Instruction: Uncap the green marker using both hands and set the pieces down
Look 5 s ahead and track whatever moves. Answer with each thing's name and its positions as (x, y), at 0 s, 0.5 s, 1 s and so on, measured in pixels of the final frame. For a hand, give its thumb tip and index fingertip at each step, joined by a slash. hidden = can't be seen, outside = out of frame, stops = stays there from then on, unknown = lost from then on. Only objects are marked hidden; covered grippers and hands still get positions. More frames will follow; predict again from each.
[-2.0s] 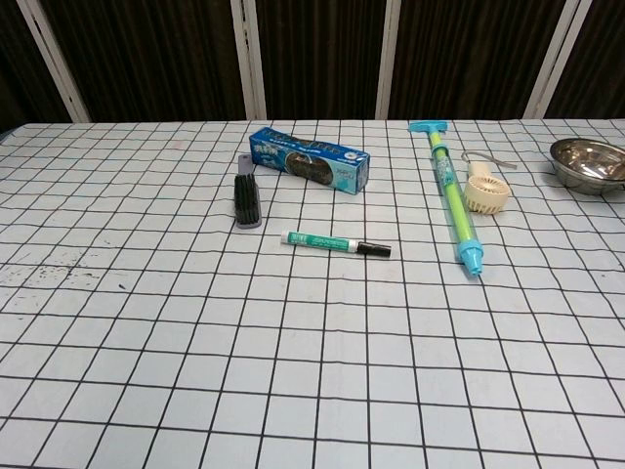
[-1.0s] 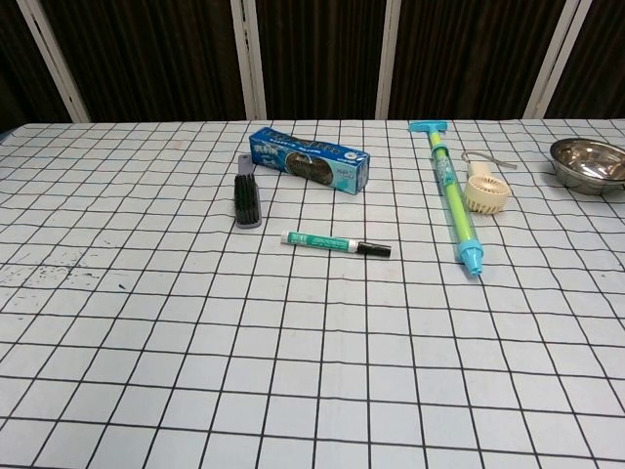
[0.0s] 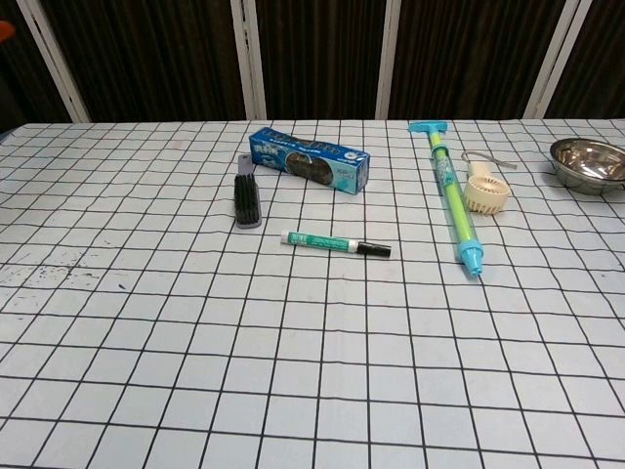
green marker body: (324, 242) (324, 242) (324, 242) (324, 242) (324, 242) (324, 242) (324, 242) (324, 242) (327, 243) (331, 239) (323, 228)
black marker cap: (374, 250) (374, 250) (374, 250) (374, 250) (374, 250) (374, 250) (374, 250) (374, 250) (376, 250) (379, 251) (372, 235)
left robot hand: (12, 28)/(29, 0) (167, 56)/(191, 19) (209, 109)/(229, 91) (258, 170)/(274, 155) (292, 220)/(305, 204) (291, 233)/(303, 216) (301, 242)/(309, 229) (305, 244)/(312, 232) (309, 250)/(316, 236) (312, 243)/(320, 231) (307, 234)/(311, 221)

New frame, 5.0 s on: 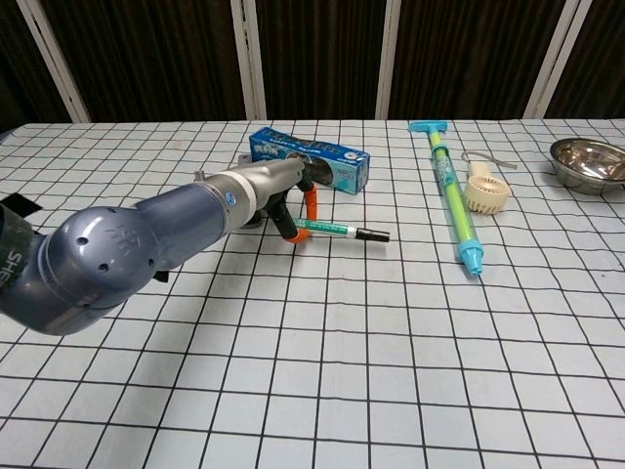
green marker body: (323, 228) (329, 201) (343, 164) (355, 134) (365, 129) (370, 130) (371, 130) (370, 128) (370, 133) stops
black marker cap: (372, 235) (381, 206) (398, 169) (410, 136) (420, 130) (425, 131) (426, 131) (425, 129) (424, 135) (423, 137) (421, 140)
left robot hand: (307, 234)/(311, 221) (312, 208)/(317, 194) (325, 172)/(329, 156) (336, 145)/(338, 128) (345, 140)/(347, 122) (350, 141)/(352, 123) (350, 140)/(352, 123) (350, 139)/(352, 121) (350, 143)/(352, 126) stops
right robot hand: outside outside outside (520, 157)/(500, 76) (442, 140)/(432, 75) (423, 139)/(424, 89) (422, 143)/(428, 101) (420, 140)/(429, 109) (418, 139)/(428, 114) (420, 142)/(428, 123) (419, 145)/(428, 129)

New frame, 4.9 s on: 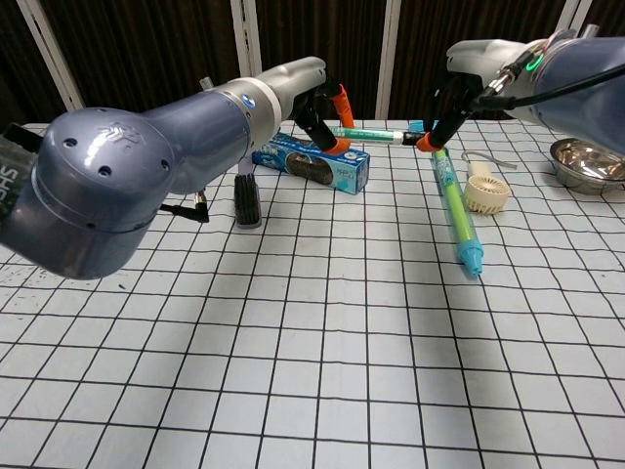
green marker body: (367, 136) (369, 136) (367, 140) (368, 139) (371, 137) (372, 137) (370, 138) (365, 142) (343, 163) (332, 198) (318, 235)
black marker cap: (421, 140) (423, 142) (421, 146) (421, 144) (424, 143) (426, 142) (427, 143) (437, 151) (459, 173) (452, 224) (421, 254)
left robot hand: (348, 145)/(350, 128) (350, 143)/(351, 127) (349, 148)/(350, 131) (349, 146)/(350, 129) (352, 144)/(353, 128) (353, 145)/(354, 129) (350, 147)/(351, 131) (344, 151)/(345, 134) (323, 171)/(326, 155) (312, 204)/(316, 189) (290, 209)/(302, 187)
right robot hand: (419, 145)/(428, 129) (419, 146)/(427, 131) (417, 148)/(422, 133) (418, 150)/(423, 135) (419, 151)/(425, 136) (421, 149)/(427, 135) (425, 152)/(432, 137) (435, 160)/(445, 144) (458, 182)/(467, 167) (469, 228)/(470, 212) (489, 234)/(484, 199)

